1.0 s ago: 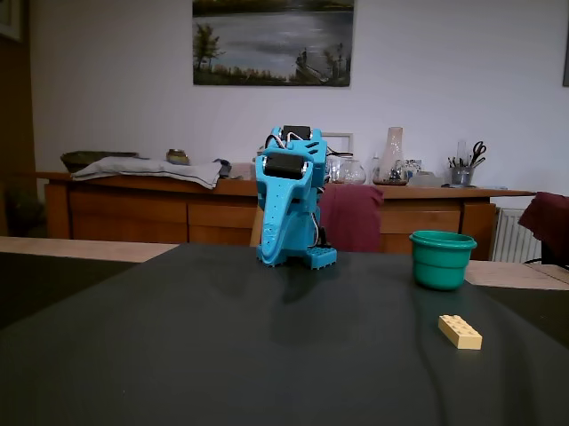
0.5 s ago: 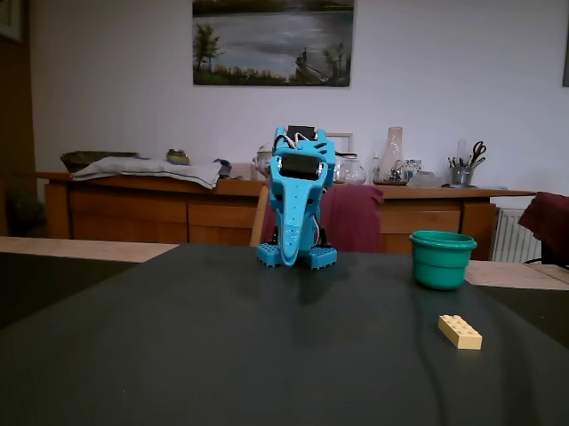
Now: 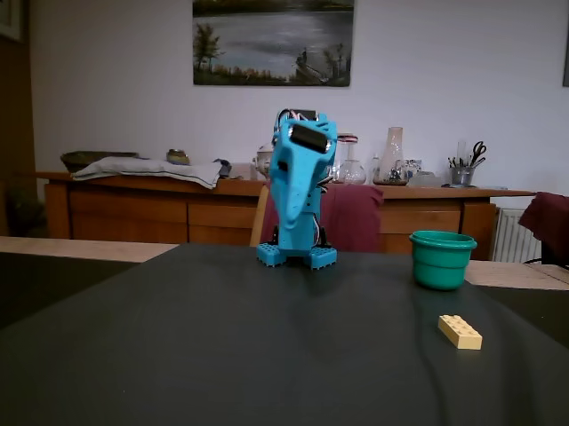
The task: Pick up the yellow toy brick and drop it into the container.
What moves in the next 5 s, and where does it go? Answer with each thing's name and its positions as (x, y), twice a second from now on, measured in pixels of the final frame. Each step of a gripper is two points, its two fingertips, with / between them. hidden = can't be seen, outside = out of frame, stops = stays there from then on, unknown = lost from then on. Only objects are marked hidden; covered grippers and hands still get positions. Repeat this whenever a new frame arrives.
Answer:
yellow toy brick: (460, 332) (460, 332) (460, 332) (460, 332) (460, 332) (460, 332) (460, 332) (460, 332) (455, 332) (437, 326) (443, 290)
gripper: (297, 219)/(297, 219) (331, 213)/(331, 213) (400, 244)/(400, 244) (424, 260)/(424, 260) (465, 284)/(465, 284) (456, 296)/(476, 293) (432, 305)/(471, 301) (423, 332)/(461, 331) (425, 334)/(461, 333) (425, 332)/(436, 331) (434, 290)/(444, 290)

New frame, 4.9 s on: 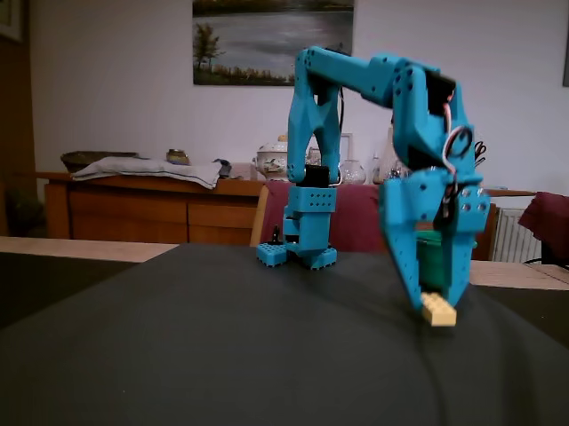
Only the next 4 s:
yellow toy brick: (437, 309) (466, 216) (453, 209) (453, 220) hidden hidden hidden hidden hidden
gripper: (426, 310)/(437, 310) (453, 222)/(461, 220) (441, 211)/(447, 210) (443, 213)/(450, 212) (443, 212)/(445, 212) (434, 109)/(434, 109) (302, 87)/(302, 87) (294, 167)/(294, 167) (273, 257)/(273, 257)

